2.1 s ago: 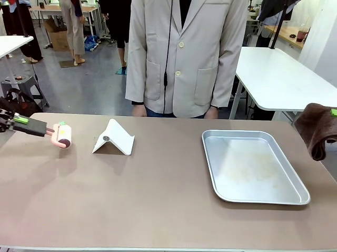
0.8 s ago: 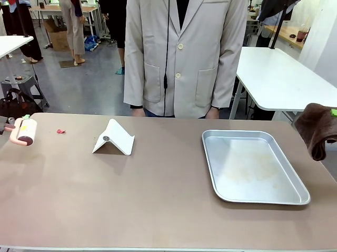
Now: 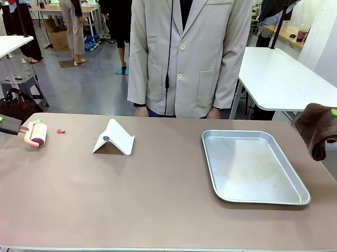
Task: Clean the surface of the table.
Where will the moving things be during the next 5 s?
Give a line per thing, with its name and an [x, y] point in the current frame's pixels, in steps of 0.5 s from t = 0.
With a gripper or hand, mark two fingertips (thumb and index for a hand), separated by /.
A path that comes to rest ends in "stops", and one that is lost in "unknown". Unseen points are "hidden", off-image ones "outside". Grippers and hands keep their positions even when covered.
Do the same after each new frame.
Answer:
pink lint roller with black handle: [21, 130] [31, 128] [42, 126] [50, 125] [52, 120] [37, 105] [20, 108] [9, 139] [5, 151] stops
red paper scrap: [61, 131] [66, 130] [70, 128] [73, 128] hidden hidden [49, 109] [34, 137] [28, 148] stops
robot's left gripper: [0, 121]/outside [9, 121]/[6, 126] [20, 118]/[18, 123] [38, 116]/[36, 121] [39, 113]/[37, 117] [15, 94]/[13, 99] outside outside outside stops

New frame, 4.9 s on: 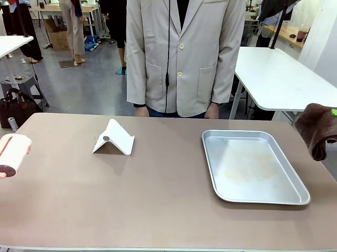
pink lint roller with black handle: [6, 153] [6, 153] [17, 135] [55, 106] [90, 114] [103, 123] [104, 125] [115, 127] [116, 123] [115, 125] [115, 127]
brown cloth: [317, 129] [317, 129] [292, 117] [236, 115] [196, 131] [184, 146] [183, 149] [182, 150] [174, 147] [173, 151] [173, 152]
red paper scrap: [28, 150] [28, 150] [53, 138] [93, 114] hidden hidden hidden hidden hidden hidden hidden
hand on the left: [147, 120]/[143, 125] [147, 119]/[143, 124] [146, 118]/[142, 123] [146, 118]/[142, 123] [146, 116]/[141, 122] [144, 115]/[140, 120] [144, 114]/[140, 119] [143, 115]/[138, 120] [142, 118]/[138, 123] [142, 120]/[138, 125] [141, 121]/[137, 126]
robot's left gripper: outside outside outside [34, 94]/[32, 100] [78, 99]/[74, 104] [92, 110]/[88, 114] [92, 110]/[88, 114] [103, 112]/[99, 116] [106, 110]/[102, 113] [106, 112]/[102, 115] [105, 114]/[101, 117]
robot's right gripper: [330, 115]/[331, 114] [330, 115]/[331, 114] [296, 105]/[297, 104] [237, 104]/[237, 102] [192, 119]/[192, 117] [180, 138]/[180, 136] [181, 138]/[180, 137] [180, 139]/[179, 138] [173, 137]/[172, 136] [171, 141]/[170, 140] [171, 142]/[170, 141]

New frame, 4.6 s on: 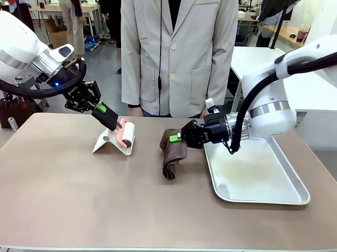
pink lint roller with black handle: [114, 125] [115, 128] [116, 130] stops
brown cloth: [173, 152] [173, 152] [173, 152] [173, 152] [174, 152] [175, 154] [177, 156] [179, 159] [185, 163] [194, 163] [194, 165]
robot's left gripper: [106, 112]/[101, 115] [106, 115]/[101, 118] [108, 117]/[103, 120] [109, 118]/[104, 121] [110, 118]/[105, 121] [110, 117]/[106, 120] [112, 113]/[94, 123] [110, 113]/[92, 123] [105, 105]/[86, 116] [96, 106]/[76, 116] [92, 108]/[72, 119]
robot's right gripper: [171, 142]/[170, 141] [171, 142]/[170, 141] [171, 142]/[170, 141] [171, 142]/[170, 141] [172, 142]/[171, 141] [172, 143]/[171, 142] [178, 149]/[172, 136] [180, 150]/[173, 136] [188, 156]/[175, 146] [201, 148]/[182, 146] [199, 137]/[179, 138]

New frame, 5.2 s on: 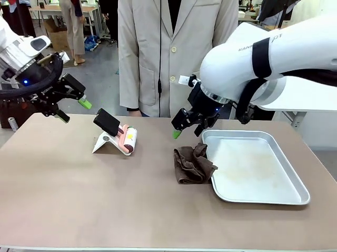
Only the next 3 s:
robot's left gripper: [91, 109]/[71, 121] [80, 116]/[63, 130] [50, 117]/[40, 135] [5, 114]/[11, 139] outside outside outside
robot's right gripper: [196, 135]/[175, 136] [200, 133]/[186, 118] [239, 142]/[237, 117] [272, 133]/[283, 102] [298, 129]/[318, 97] stops

